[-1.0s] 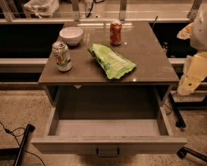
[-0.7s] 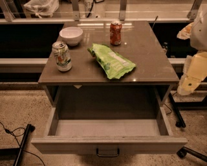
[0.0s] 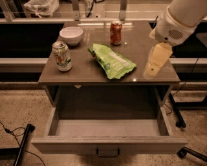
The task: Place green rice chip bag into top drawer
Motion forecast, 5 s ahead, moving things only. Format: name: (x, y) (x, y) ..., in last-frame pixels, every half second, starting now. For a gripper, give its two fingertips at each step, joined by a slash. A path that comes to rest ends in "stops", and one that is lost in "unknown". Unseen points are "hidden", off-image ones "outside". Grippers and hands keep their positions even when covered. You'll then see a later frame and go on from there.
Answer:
green rice chip bag: (112, 61) (112, 61) (112, 61) (112, 61) (109, 60) (110, 60) (119, 64) (126, 75) (128, 97) (127, 100) (124, 106)
robot gripper with yellow fingers: (147, 77)/(150, 35) (118, 70)/(131, 36) (99, 68)/(116, 38) (94, 70)/(112, 44) (97, 65)/(108, 50) (105, 61)/(108, 55) (117, 65)/(119, 58) (125, 75)/(126, 67) (125, 97)/(126, 89) (124, 101)/(125, 93) (121, 107)/(123, 99)

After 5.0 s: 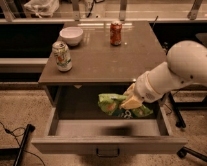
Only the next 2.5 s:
green rice chip bag: (124, 106) (122, 111) (120, 116) (117, 122) (117, 124) (117, 124)
robot gripper with yellow fingers: (121, 107)/(123, 99) (119, 111)/(121, 104) (117, 116)/(119, 108) (116, 121)/(119, 105) (118, 126)/(125, 96) (129, 121)/(135, 88)

